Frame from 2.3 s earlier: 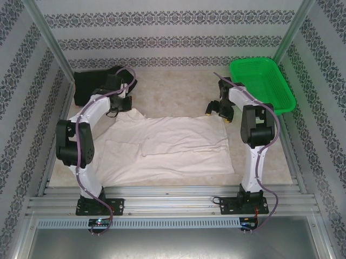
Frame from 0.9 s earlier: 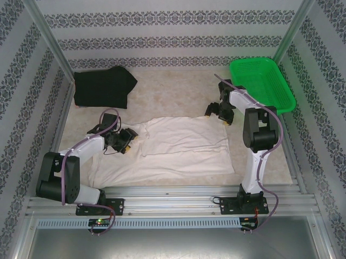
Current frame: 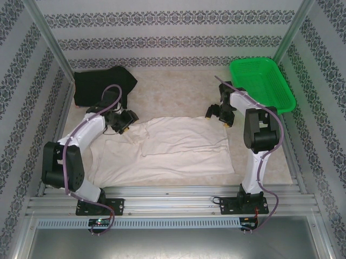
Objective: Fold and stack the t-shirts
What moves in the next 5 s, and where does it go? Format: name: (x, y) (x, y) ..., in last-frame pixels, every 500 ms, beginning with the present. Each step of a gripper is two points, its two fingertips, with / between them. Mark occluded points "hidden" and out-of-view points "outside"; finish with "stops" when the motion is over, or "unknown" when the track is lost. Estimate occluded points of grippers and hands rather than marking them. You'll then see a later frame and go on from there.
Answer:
white t-shirt: (159, 149) (159, 149) (159, 149) (159, 149) (159, 149) (159, 148) (159, 148) (159, 148) (160, 147) (161, 145) (162, 142)
robot's left gripper: (129, 128)/(137, 121) (133, 139)/(141, 136) (133, 139)/(140, 138) (136, 138)/(137, 138) (130, 126)/(130, 126) (125, 120)/(125, 120) (125, 121)/(126, 121) (124, 122)/(124, 122) (116, 117)/(116, 117) (109, 112)/(109, 112) (107, 104)/(107, 103)
robot's right gripper: (210, 119)/(224, 125) (210, 120)/(224, 126) (210, 120)/(224, 126) (210, 120)/(224, 127) (212, 116)/(226, 123) (210, 112)/(223, 118) (211, 110)/(222, 114) (217, 113)/(217, 114) (220, 107)/(220, 107) (223, 104)/(223, 104) (224, 102)/(224, 102)

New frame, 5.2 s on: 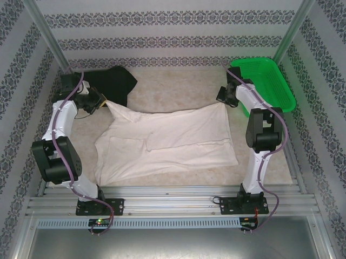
robot's left gripper: (105, 100)/(105, 100) (102, 97)/(102, 96) (95, 93)/(95, 93) (96, 100)/(96, 100) (103, 125)/(103, 125) (104, 146)/(104, 146) (107, 152)/(107, 152) (110, 151)/(110, 151) (110, 152)/(110, 151) (114, 157)/(114, 157) (119, 167)/(119, 167)
robot's right gripper: (224, 101)/(224, 101) (227, 99)/(227, 99) (229, 99)/(230, 99) (229, 101)/(229, 101) (231, 111)/(231, 111) (231, 124)/(231, 124) (229, 130)/(230, 130) stops

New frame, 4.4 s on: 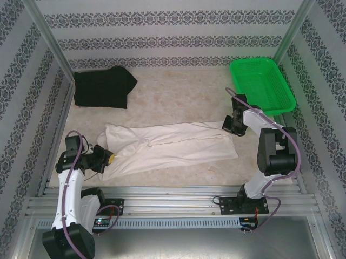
robot's left gripper: (114, 156)/(114, 156) (118, 167)/(118, 167) (109, 163)/(114, 150) (128, 143)/(139, 140) (132, 150)/(140, 151) (136, 152)/(138, 152) (140, 147)/(140, 147) (131, 149)/(132, 149) (121, 146)/(127, 144) (119, 160)/(122, 158) (121, 166)/(123, 163)
robot's right gripper: (229, 131)/(230, 131) (229, 131)/(229, 131) (224, 130)/(232, 133) (210, 121)/(227, 125) (208, 125)/(225, 128) (203, 124)/(220, 127) (193, 129)/(209, 131) (168, 134)/(183, 136) (141, 145)/(143, 146) (141, 154)/(142, 155) (139, 150)/(142, 151)

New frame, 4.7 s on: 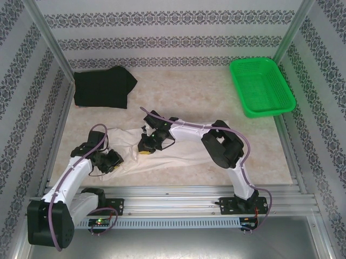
robot's left gripper: (119, 164)/(122, 162) (122, 164)/(125, 162) (126, 161)/(128, 159) (126, 161)/(128, 159) (123, 160)/(125, 158) (119, 159)/(121, 158) (116, 160)/(116, 159) (109, 145)/(111, 143) (117, 135)/(120, 132) (109, 141)/(111, 139) (108, 139)/(111, 137)
robot's right gripper: (139, 153)/(141, 153) (137, 148)/(141, 149) (137, 146)/(142, 147) (139, 143)/(142, 144) (144, 144)/(144, 144) (152, 149)/(153, 149) (157, 153)/(158, 153) (157, 150)/(163, 152) (209, 135)/(214, 139) (218, 135)/(224, 138) (220, 133)/(227, 137)

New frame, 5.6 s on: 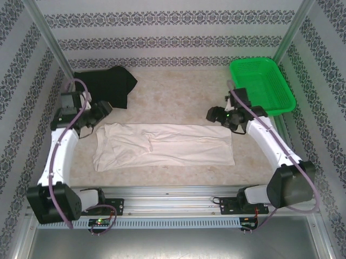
white t-shirt: (161, 146) (161, 146) (173, 137) (182, 134) (182, 132) (180, 130) (179, 128) (177, 125) (174, 123) stops
robot's left gripper: (102, 116)/(111, 109) (120, 144)/(128, 139) (140, 107)/(148, 104) (165, 97)/(173, 95) (173, 95)/(184, 94) (153, 73)/(168, 71) (156, 100)/(169, 99) (157, 90)/(170, 87) (160, 84)/(173, 79) (140, 67)/(155, 60) (138, 167)/(148, 159)
robot's right gripper: (210, 117)/(223, 123) (203, 148)/(216, 152) (190, 158)/(203, 162) (168, 162)/(180, 168) (161, 164)/(175, 170) (186, 142)/(201, 149) (187, 157)/(201, 161) (177, 167)/(192, 173) (164, 162)/(178, 168) (190, 161)/(202, 168) (186, 167)/(196, 172)

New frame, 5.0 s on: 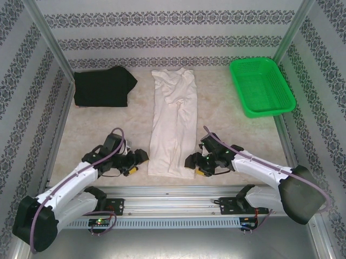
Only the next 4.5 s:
white t-shirt: (174, 123) (174, 123) (174, 123) (174, 124) (175, 127) (176, 116) (175, 110) stops
robot's left gripper: (138, 168)/(149, 160) (144, 171)/(152, 162) (148, 174)/(154, 167) (155, 171)/(155, 171) (155, 175)/(155, 175) (158, 152)/(158, 151) (155, 118)/(155, 118) (155, 114)/(158, 108) (153, 135)/(158, 129) (156, 141)/(160, 134)
robot's right gripper: (186, 167)/(196, 172) (188, 171)/(197, 176) (190, 174)/(195, 177) (191, 172)/(192, 173) (197, 178)/(198, 178) (201, 154)/(201, 154) (195, 116)/(195, 116) (193, 107)/(198, 110) (196, 126)/(203, 131) (192, 138)/(198, 143)

